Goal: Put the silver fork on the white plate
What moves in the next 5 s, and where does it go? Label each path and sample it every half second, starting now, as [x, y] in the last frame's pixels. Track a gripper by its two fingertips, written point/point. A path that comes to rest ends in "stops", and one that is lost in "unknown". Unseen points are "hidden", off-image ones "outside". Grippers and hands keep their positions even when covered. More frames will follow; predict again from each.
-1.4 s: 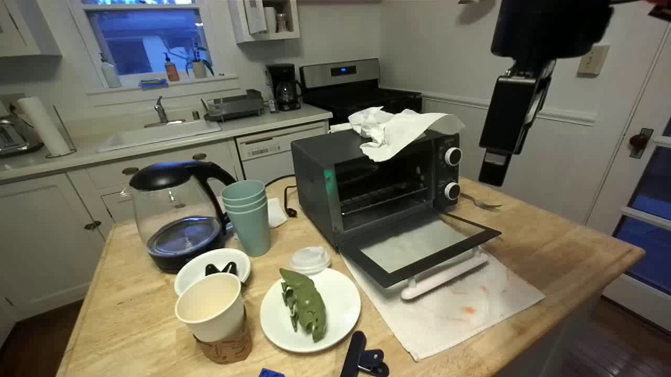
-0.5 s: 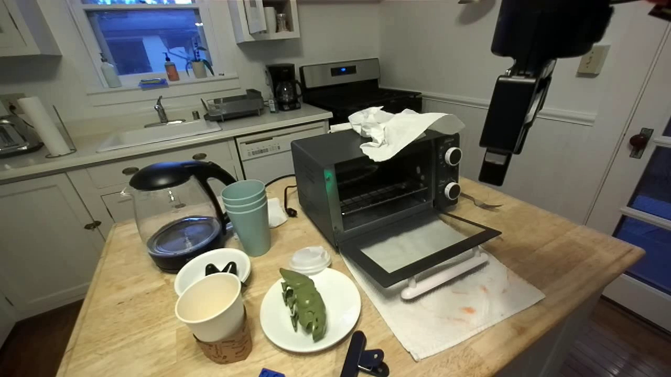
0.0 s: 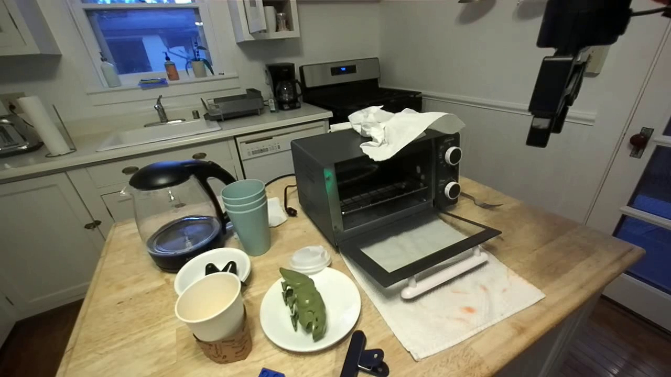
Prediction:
silver fork: [470, 198] [470, 198] [470, 198] [470, 198] [470, 198] [470, 198] [470, 198] [470, 198] [470, 198] [470, 198] [488, 198]
gripper: [549, 132]/[534, 146] [597, 121]/[583, 128] [569, 139]/[550, 150] [534, 162]/[510, 175] [529, 163]/[506, 175] [508, 173]/[485, 183] [502, 184]/[480, 194] [487, 188]/[472, 194] [475, 190]/[462, 195] [470, 194]/[466, 196] [481, 196]/[478, 197]

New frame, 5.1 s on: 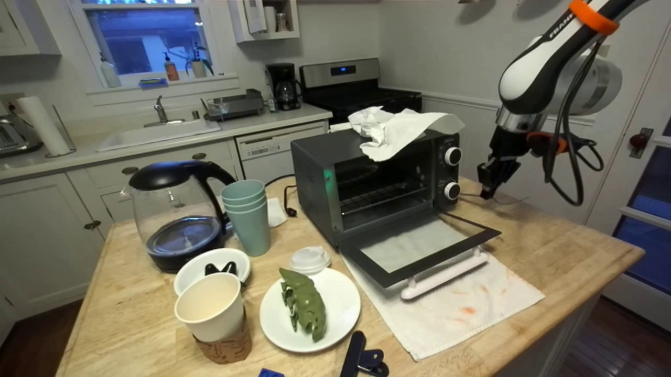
silver fork: [494, 198] [535, 173] [560, 155] [482, 177] [405, 198] [375, 210] [367, 216] [365, 235] [367, 262] [358, 270] [342, 272]
gripper: [487, 196]/[484, 197] [546, 187]/[544, 188] [552, 150]/[553, 149] [491, 150]/[491, 149] [403, 191]/[401, 191] [364, 213]/[360, 214] [363, 211]/[359, 211] [361, 230]/[357, 232] [370, 255]/[366, 257] [350, 263]/[346, 265] [336, 263]/[331, 265]

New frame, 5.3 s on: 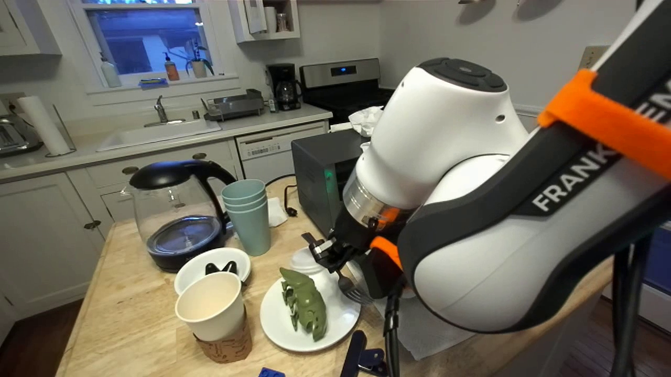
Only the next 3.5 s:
silver fork: [339, 273] [333, 275] [327, 277] stops
gripper: [334, 264]/[329, 266] [332, 268]/[327, 269] [326, 269]/[321, 270] [326, 267]/[317, 269] [335, 264]/[303, 272] [333, 236]/[289, 245] [325, 204]/[276, 214] [372, 191]/[328, 209]

